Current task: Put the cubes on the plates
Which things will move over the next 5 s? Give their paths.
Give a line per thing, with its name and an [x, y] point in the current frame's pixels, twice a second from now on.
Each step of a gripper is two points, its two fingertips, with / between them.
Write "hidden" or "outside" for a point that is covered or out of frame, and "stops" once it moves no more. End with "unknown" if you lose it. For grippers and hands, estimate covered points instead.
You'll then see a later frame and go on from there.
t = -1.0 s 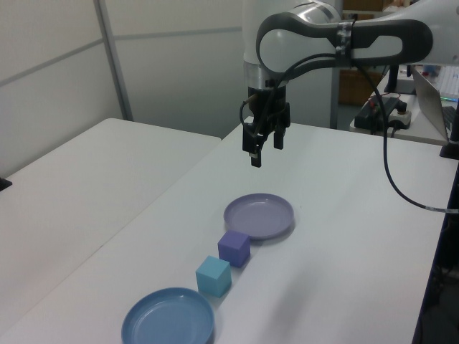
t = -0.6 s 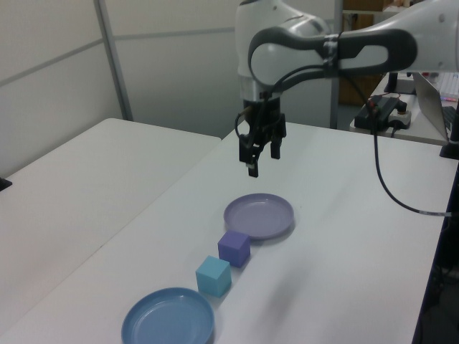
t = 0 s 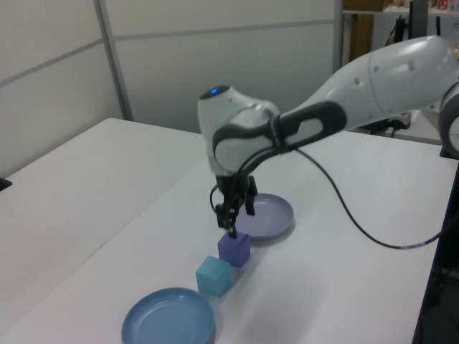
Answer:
purple cube: [235, 249] [235, 249] [235, 246] [233, 227] [252, 202] [259, 211] [259, 211] [259, 211] [259, 211] [259, 211] hidden
light blue cube: [214, 276] [214, 276] [214, 276] [214, 276] [214, 276] [214, 276] [214, 276] [214, 276] [217, 273] [209, 257] [175, 295]
gripper: [252, 214]/[235, 235] [248, 231]/[232, 254] [245, 238]/[234, 254] [239, 223]/[227, 235] [265, 196]/[252, 207] [267, 193]/[247, 210] [230, 224]/[211, 246] [227, 256]/[210, 282] [232, 266]/[220, 287] [224, 253]/[214, 270] [192, 289]/[179, 308]

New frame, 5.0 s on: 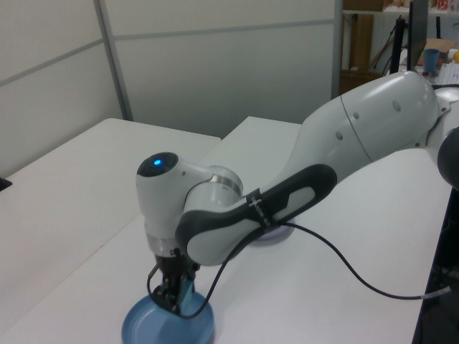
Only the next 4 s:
light blue cube: [175, 295] [171, 313] [166, 311] stops
gripper: [192, 289]/[179, 308] [187, 300]/[172, 323] [212, 265]/[192, 296] [270, 182]/[250, 205] [300, 158]/[279, 178] [272, 144]/[250, 161] stops

